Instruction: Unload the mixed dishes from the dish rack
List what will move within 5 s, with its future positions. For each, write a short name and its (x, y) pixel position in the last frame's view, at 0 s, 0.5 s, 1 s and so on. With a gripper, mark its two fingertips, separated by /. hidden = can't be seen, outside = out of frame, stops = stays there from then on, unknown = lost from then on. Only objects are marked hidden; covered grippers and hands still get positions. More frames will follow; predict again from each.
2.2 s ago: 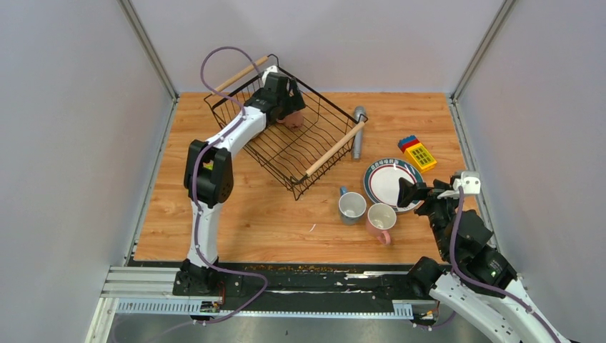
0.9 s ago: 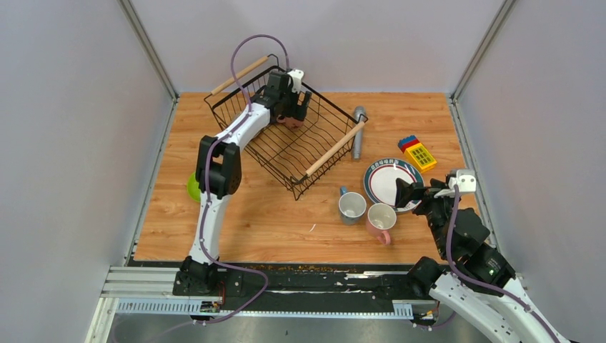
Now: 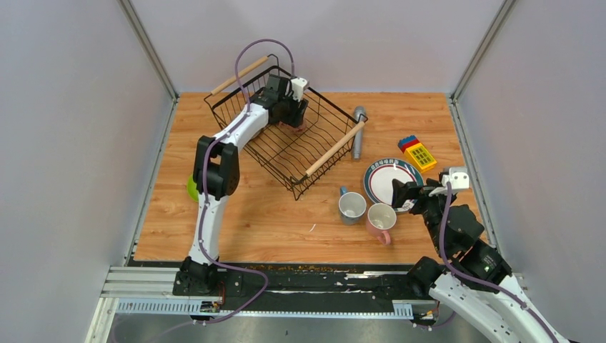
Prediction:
small pink patterned mug: (294, 121) (293, 109) (293, 120) (294, 140) (296, 154) (300, 164) (315, 178) (354, 192) (394, 207) (419, 218) (414, 224)
robot's left gripper: (290, 116)/(303, 123) (284, 100)/(299, 105) (282, 119)/(296, 121) (285, 140)/(293, 139) (289, 154)/(292, 153) (292, 165)/(294, 163) (266, 166)/(281, 167) (220, 170)/(249, 174) (209, 175)/(239, 178) (204, 176)/(234, 178) (202, 176)/(233, 178)
robot's right gripper: (394, 180)/(426, 178) (378, 182)/(406, 177) (342, 177)/(362, 167) (315, 173)/(326, 159) (303, 169)/(309, 159) (300, 169)/(300, 168) (312, 178)/(313, 178) (367, 187)/(369, 187) (406, 200)/(408, 201) (405, 208)/(407, 209) (401, 218)/(403, 219)

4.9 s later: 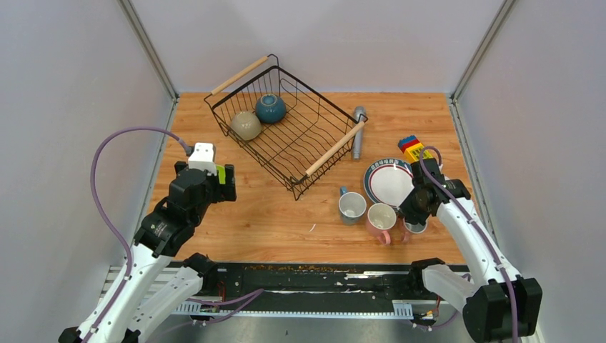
robot's left gripper: (202, 176)/(233, 178) (202, 177)/(232, 179) (206, 178)/(236, 180) (220, 150)/(250, 153) (238, 117)/(265, 124) (239, 112)/(261, 124) (244, 117)/(263, 130) stops
robot's right gripper: (402, 216)/(403, 218) (399, 215)/(405, 220) (406, 194)/(418, 204) (418, 169)/(446, 184) (420, 171)/(453, 177) (419, 176)/(452, 178) (418, 178)/(451, 179) stops

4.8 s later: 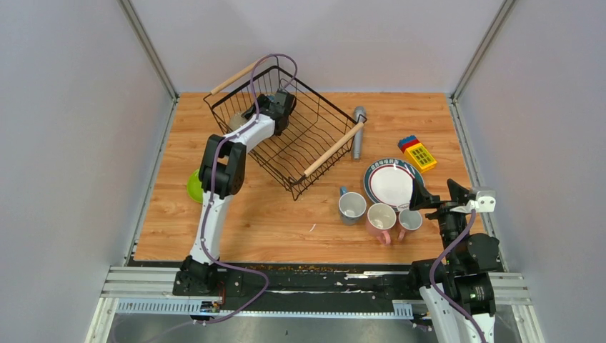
beige bowl with white interior: (246, 125) hidden (262, 126) (270, 120) (282, 120) (297, 125) (300, 133) (294, 142) (288, 171) hidden (316, 220)
robot's left gripper: (244, 116)/(259, 128) (250, 119)/(267, 130) (261, 116)/(280, 122) (263, 112)/(284, 112) (270, 120)/(289, 115) (283, 125)/(296, 118) (286, 133)/(295, 125) (282, 143)/(290, 135) (239, 150)/(260, 150) (175, 172)/(208, 172) (170, 187)/(204, 187)
robot's right gripper: (415, 178)/(447, 178) (415, 179)/(446, 178) (410, 179)/(441, 177) (387, 177)/(413, 167) (355, 172)/(370, 156) (312, 166)/(322, 140) (290, 164)/(297, 138) (285, 162)/(286, 159) (285, 215)/(285, 212) (294, 237)/(295, 234) (306, 239)/(307, 237)

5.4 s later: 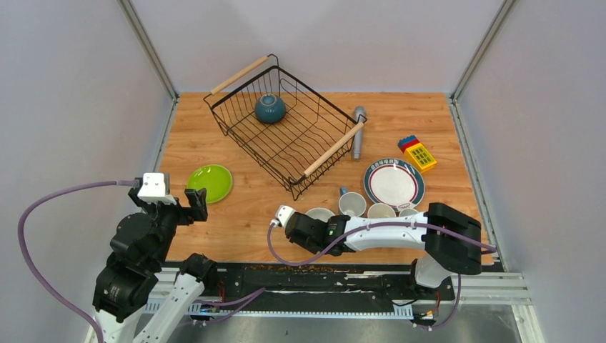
robot's left gripper: (171, 187)/(204, 188) (175, 186)/(208, 186) (191, 178)/(222, 178) (223, 160)/(251, 160) (242, 125)/(269, 128) (253, 104)/(276, 116) (259, 103)/(275, 123) (270, 104)/(281, 124) (272, 100)/(284, 118) stops
robot's right gripper: (307, 241)/(310, 235) (298, 245)/(310, 223) (305, 223)/(325, 199) (355, 184)/(386, 173) (393, 170)/(428, 169) (396, 171)/(430, 171) (393, 170)/(427, 169) (390, 171)/(423, 169) (388, 172)/(421, 168) stops

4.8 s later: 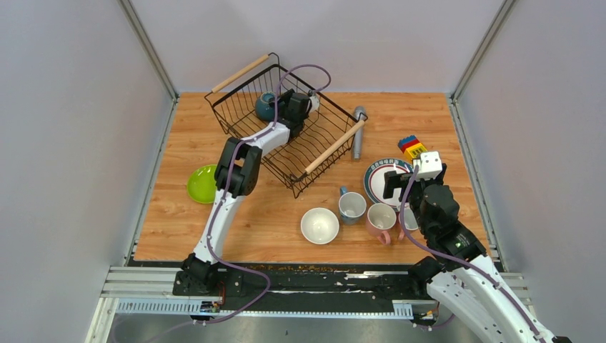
dark teal bowl: (270, 107) (275, 114) (274, 117) (274, 111) (266, 113) (273, 116) (289, 110) (297, 112) (294, 110) (283, 119) (289, 167)
robot's left gripper: (272, 101)/(283, 117) (278, 108)/(288, 123) (277, 110)/(288, 126) (272, 105)/(289, 117) (261, 104)/(282, 104) (265, 113)/(283, 106) (275, 103)/(289, 93) (283, 114)/(292, 101) (282, 113)/(286, 100) (271, 124)/(276, 112) (226, 138)/(248, 138)
robot's right gripper: (386, 173)/(418, 169) (385, 173)/(417, 168) (386, 173)/(417, 168) (386, 173)/(417, 168) (385, 174)/(415, 169) (356, 172)/(381, 159) (322, 154)/(340, 131) (300, 137)/(311, 111) (284, 137)/(287, 124) (278, 143)/(278, 141) (284, 191)/(285, 188)

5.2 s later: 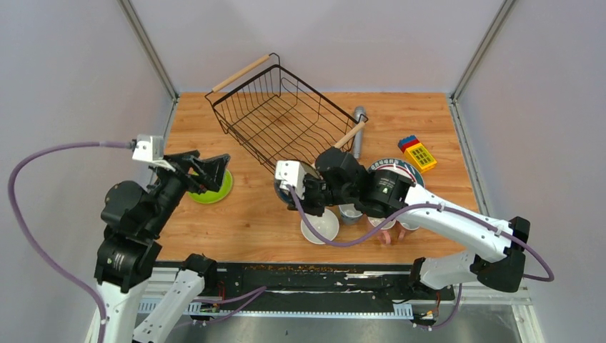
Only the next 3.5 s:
dark teal bowl: (292, 186) hidden (320, 220) hidden hidden (320, 221) stops
robot's left gripper: (200, 150)/(228, 153) (176, 184)/(208, 183) (179, 189)/(210, 188) (178, 188)/(209, 187) (178, 188)/(209, 187) (171, 193)/(202, 191) (152, 200)/(184, 194) (142, 208)/(174, 199)
robot's right gripper: (289, 205)/(289, 203) (306, 227)/(307, 224) (308, 234)/(309, 232) (301, 243)/(309, 225) (285, 216)/(304, 189) (372, 143)/(406, 144) (449, 170)/(479, 184) (455, 184)/(479, 202)

